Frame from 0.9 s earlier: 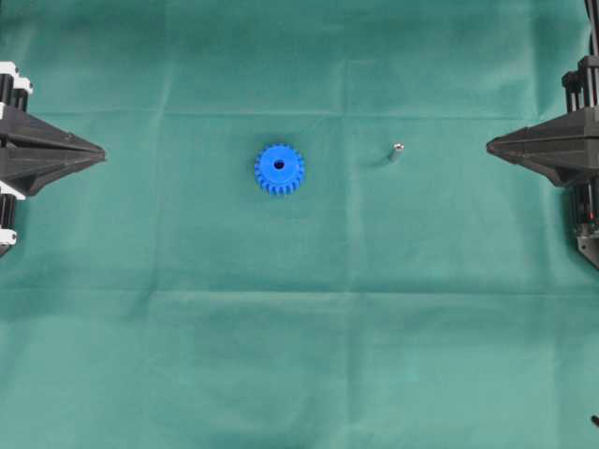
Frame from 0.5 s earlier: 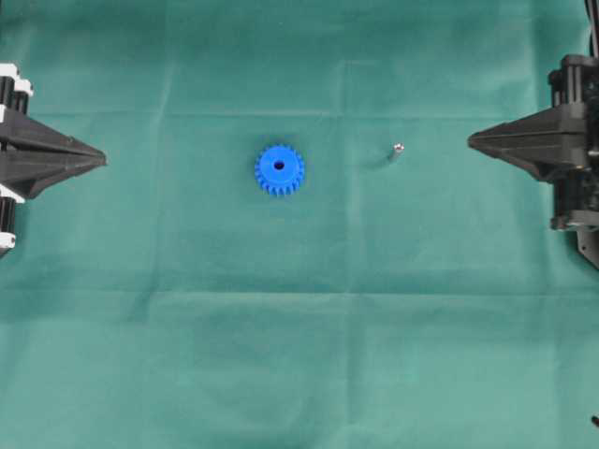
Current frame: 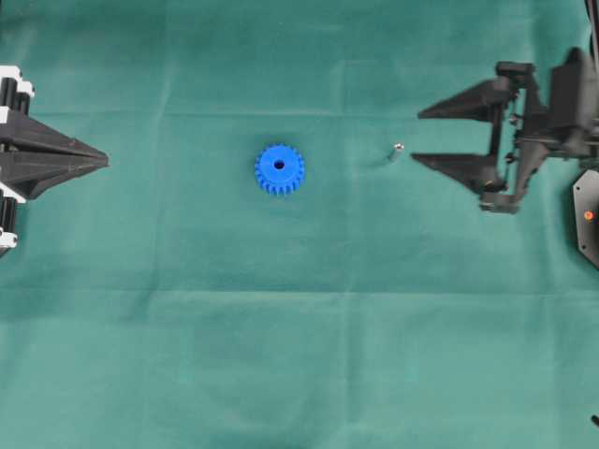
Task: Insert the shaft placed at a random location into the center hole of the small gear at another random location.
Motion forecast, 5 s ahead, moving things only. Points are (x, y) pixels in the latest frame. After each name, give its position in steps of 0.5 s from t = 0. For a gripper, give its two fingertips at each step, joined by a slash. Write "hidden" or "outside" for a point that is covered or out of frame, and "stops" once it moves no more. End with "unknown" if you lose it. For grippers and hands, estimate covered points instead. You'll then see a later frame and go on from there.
small metal shaft: (396, 152) (396, 152) (396, 152) (395, 152) (395, 147) (399, 134) (379, 136) (316, 140) (285, 138) (280, 141) (276, 146)
robot's right gripper: (409, 160)/(416, 108) (389, 167)/(399, 119) (384, 166)/(396, 122) (386, 147)/(388, 140) (385, 143)/(387, 136) (389, 129)/(391, 122) (370, 131)/(372, 123) (305, 137)/(306, 129) (270, 135)/(271, 126) (264, 135)/(265, 127) (262, 145)/(264, 137)

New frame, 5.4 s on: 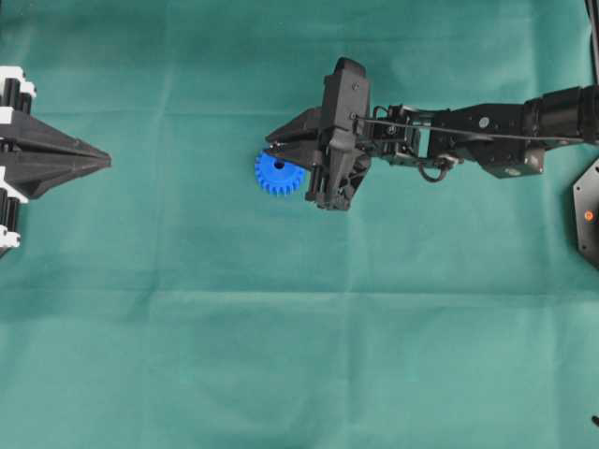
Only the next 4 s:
small metal shaft: (275, 152) (275, 151) (274, 150) (274, 151) (276, 155) (277, 162) (278, 164) stops
robot's right gripper: (260, 150)/(261, 142) (259, 149)/(261, 141) (256, 142)/(258, 134) (258, 147)/(260, 139) (260, 154)/(261, 146) (261, 160)/(262, 152) (263, 164)/(265, 157) (264, 164)/(265, 156) (260, 185)/(268, 136)

